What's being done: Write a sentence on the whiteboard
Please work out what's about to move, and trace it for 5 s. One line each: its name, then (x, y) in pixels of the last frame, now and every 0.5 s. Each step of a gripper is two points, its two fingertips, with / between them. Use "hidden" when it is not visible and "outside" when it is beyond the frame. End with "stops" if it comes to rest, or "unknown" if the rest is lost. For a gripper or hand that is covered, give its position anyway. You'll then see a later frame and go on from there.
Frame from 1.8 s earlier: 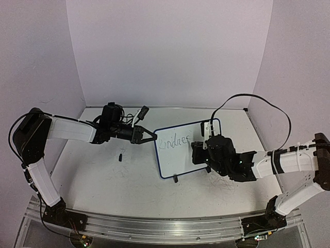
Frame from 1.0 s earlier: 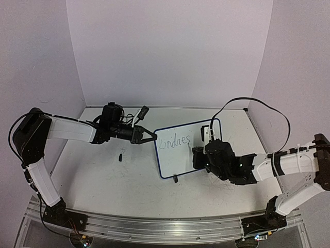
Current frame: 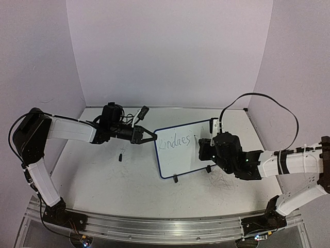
white marker pen: (200, 142) (197, 141) (196, 142) (198, 145) (198, 146) (196, 148) (206, 142) (210, 140) (208, 140) (207, 135) (212, 130)
robot's right gripper: (200, 141)/(201, 141) (197, 140)/(199, 140) (196, 142)/(198, 142) (198, 144)/(200, 144) (198, 147)/(199, 147) (196, 147)/(197, 147) (206, 142)/(208, 142) (210, 141)/(211, 141) (208, 140)/(210, 139) (206, 136)/(208, 135) (212, 130)/(213, 130)

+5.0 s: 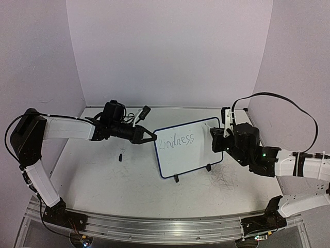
white marker pen: (212, 130) (211, 130) (210, 131) (207, 134) (205, 135) (206, 135) (205, 135) (204, 138) (204, 139) (205, 141) (207, 140)
robot's right gripper: (212, 130)/(213, 130) (211, 130)/(212, 130) (211, 131)/(212, 130) (206, 135)/(207, 135) (205, 135)/(206, 134) (205, 135)/(206, 135) (206, 132)/(208, 132) (205, 137)/(206, 137) (204, 138)/(206, 138) (205, 142)/(206, 142) (207, 139)/(208, 139)

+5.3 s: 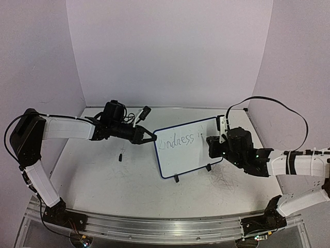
white marker pen: (208, 139) (207, 137) (207, 139) (207, 141) (207, 139) (207, 137) (208, 137) (209, 140) (215, 144) (182, 160) (174, 161)
robot's right gripper: (208, 139)/(209, 139) (207, 137)/(209, 136) (207, 137)/(209, 136) (207, 141)/(209, 141) (207, 140)/(209, 140) (208, 136)/(209, 136) (209, 136)/(210, 136) (210, 140)/(211, 140) (217, 139)/(218, 139) (181, 160)/(182, 160) (170, 163)/(171, 163)

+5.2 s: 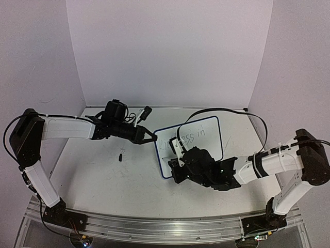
white marker pen: (171, 162) (170, 162) (170, 162) (170, 162) (171, 165) (172, 164) (172, 163) (173, 164) (175, 171) (171, 172) (173, 166)
robot's right gripper: (169, 163)/(171, 162) (169, 163)/(170, 162) (169, 163)/(170, 162) (169, 163)/(171, 163) (171, 166)/(172, 166) (172, 164)/(173, 163) (171, 160)/(173, 160) (173, 164)/(174, 164) (174, 171)/(176, 170) (170, 173)/(172, 172) (175, 164)/(176, 164)

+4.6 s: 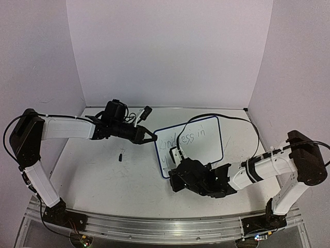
white marker pen: (171, 172) (174, 166) (175, 162) (174, 162) (175, 163) (176, 162) (176, 159) (175, 160) (175, 162) (176, 160) (178, 159)
robot's right gripper: (170, 172)/(171, 172) (175, 163)/(176, 163) (174, 161)/(175, 161) (173, 162)/(175, 161) (174, 163)/(176, 163) (177, 161)/(178, 161) (176, 159)/(177, 158) (174, 161)/(175, 160) (178, 161)/(180, 161) stops

